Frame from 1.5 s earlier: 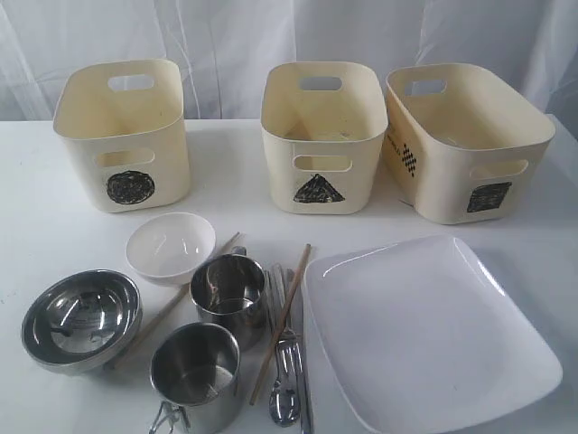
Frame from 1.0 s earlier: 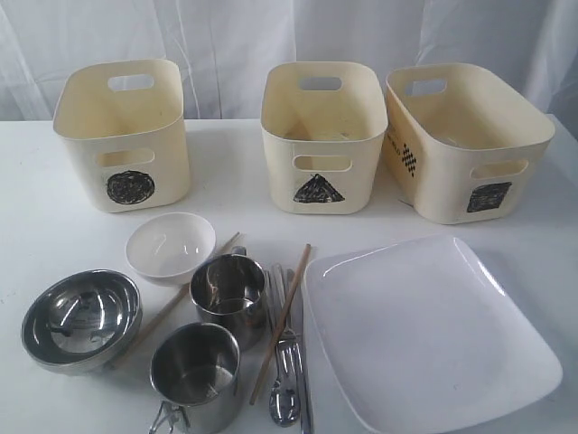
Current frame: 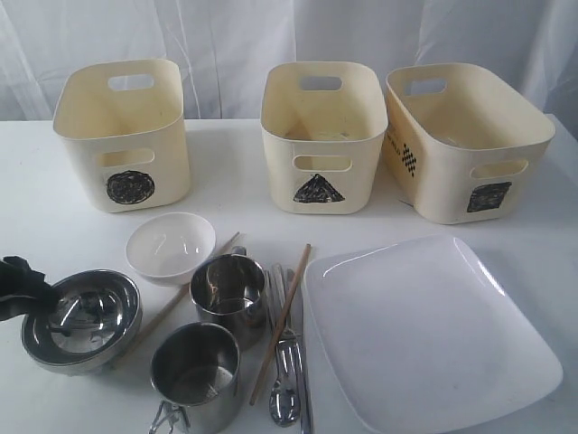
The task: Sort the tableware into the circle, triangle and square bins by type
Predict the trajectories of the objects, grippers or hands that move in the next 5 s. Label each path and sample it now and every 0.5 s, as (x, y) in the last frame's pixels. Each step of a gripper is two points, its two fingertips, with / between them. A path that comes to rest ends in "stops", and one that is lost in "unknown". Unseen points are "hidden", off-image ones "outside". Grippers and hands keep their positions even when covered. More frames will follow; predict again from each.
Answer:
steel bowl: (81, 321) (77, 321) (73, 321) (71, 310) (76, 231) (76, 92) (116, 101) (123, 130) (125, 142) stops
robot's left gripper: (13, 308)/(57, 304) outside/(43, 307) (20, 318)/(64, 321) (42, 326)/(61, 327) (38, 188)/(53, 191) (50, 74)/(64, 78) (90, 90)/(102, 93) (82, 86)/(108, 91) (61, 149)/(89, 152) (101, 233)/(141, 237) (127, 247)/(166, 252)

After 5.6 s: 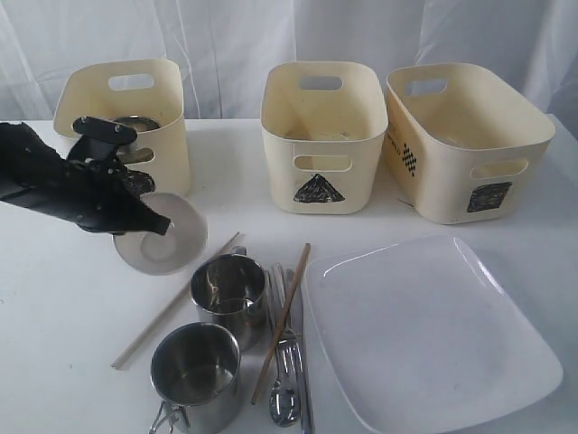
small white bowl: (160, 233) (130, 106) (112, 89) (123, 122) (125, 134) hidden (125, 134) hidden hidden (125, 134) (125, 134)
steel mug: (229, 298) (229, 298) (229, 298) (229, 298) (229, 298) (229, 298) (229, 298) (229, 298) (219, 288) (157, 149) (113, 83)
robot's left gripper: (141, 222)/(151, 225) (86, 48)/(98, 52) (104, 84)/(113, 87) (102, 105)/(114, 109) (92, 86)/(116, 90) (147, 174)/(169, 183) (184, 231)/(209, 248) (217, 261)/(242, 282) (197, 284)/(212, 299) (166, 118)/(172, 124) (69, 49)/(77, 53)

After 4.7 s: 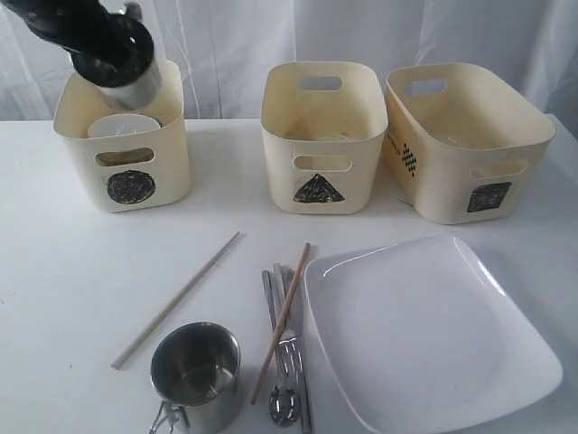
steel mug: (120, 61) (107, 97) (126, 115) (124, 116) stops
steel mug with wire handle: (195, 380) (195, 380) (195, 380) (195, 380) (195, 380) (195, 380) (195, 380) (194, 376) (152, 202) (113, 83) (99, 81)
robot's left gripper: (89, 37)/(97, 42) (88, 87)/(95, 91) (84, 92)/(114, 104) (95, 115)/(126, 130) (146, 272)/(173, 295) (165, 289)/(192, 312) (174, 323)/(200, 347) (173, 353)/(193, 372) (154, 156)/(159, 161) (58, 22)/(65, 25) (82, 66)/(88, 69)

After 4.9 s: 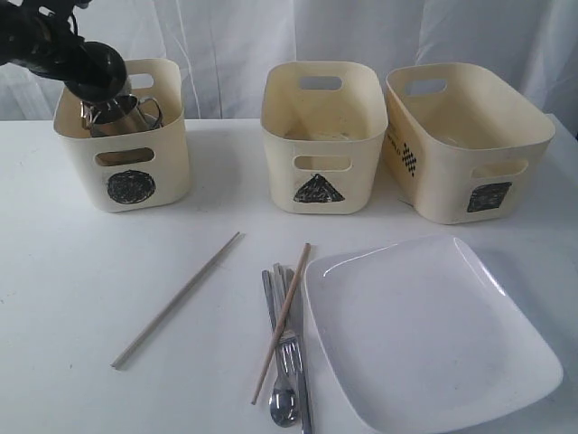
steel mug: (122, 118) (123, 120) (124, 122) (129, 126) (134, 129) stops
steel mug with wire handle: (98, 79) (107, 88) (117, 98) (120, 112) (123, 125) stops
robot's left gripper: (76, 64)/(82, 67) (88, 69)/(94, 72) (91, 90)/(97, 92) (86, 94)/(111, 100) (76, 66)/(111, 73) (65, 76)/(102, 76) outside outside/(13, 285) (115, 267)/(144, 273) (148, 308)/(172, 324) (157, 322)/(165, 328)

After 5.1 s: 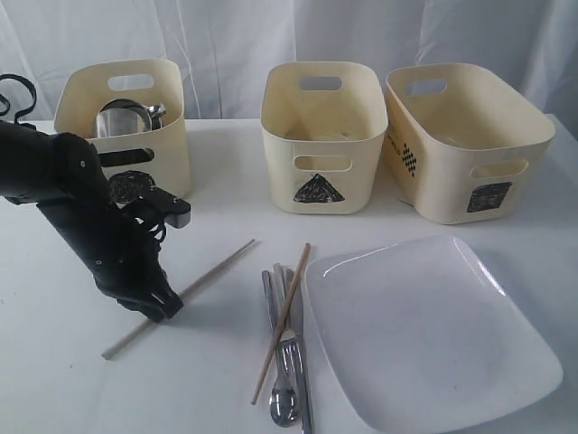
wooden chopstick: (179, 299) (215, 216) (252, 132) (311, 80) (346, 65) (355, 67) (360, 66) (339, 123) (324, 163) stops
robot's left gripper: (158, 322)/(164, 327) (150, 267)/(157, 272) (199, 161)/(207, 165) (310, 102)/(318, 107) (338, 74)/(346, 78) (336, 100)/(343, 105) (336, 100)/(343, 105) (335, 107)/(343, 112) (327, 130)/(341, 138) (274, 203)/(285, 210) (237, 286)/(248, 295)

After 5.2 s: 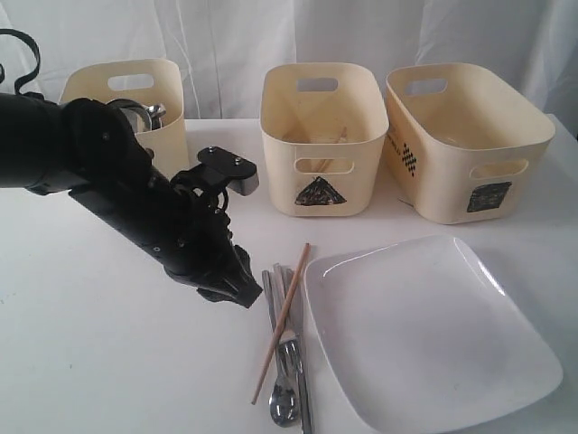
wooden chopstick: (325, 164) (325, 164) (325, 164) (325, 164) (325, 164) (325, 164) (325, 164) (325, 163) (325, 163) (325, 167) (323, 185)
wooden chopstick: (281, 324) (281, 324) (281, 324) (281, 324) (281, 322) (273, 301) (265, 280) (285, 174) (346, 53) (354, 126) (329, 178)
cream bin with triangle label: (323, 139) (323, 139) (323, 139) (323, 139) (323, 139) (323, 139) (323, 139) (323, 139) (323, 138) (323, 141) (321, 155)
steel fork: (285, 324) (285, 324) (285, 324) (285, 324) (286, 323) (292, 335) (298, 347) stops
steel knife: (299, 351) (299, 351) (299, 351) (299, 351) (300, 352) (303, 356) (307, 359) stops
robot's left gripper: (233, 285)/(258, 302) (266, 308)/(298, 331) (259, 350)/(289, 374) (249, 357)/(279, 381) (254, 355)/(284, 377) (266, 359)/(274, 366) (244, 319)/(253, 324) (279, 214)/(287, 218) (332, 84)/(341, 87) (331, 114)/(358, 128) (310, 160)/(338, 172)

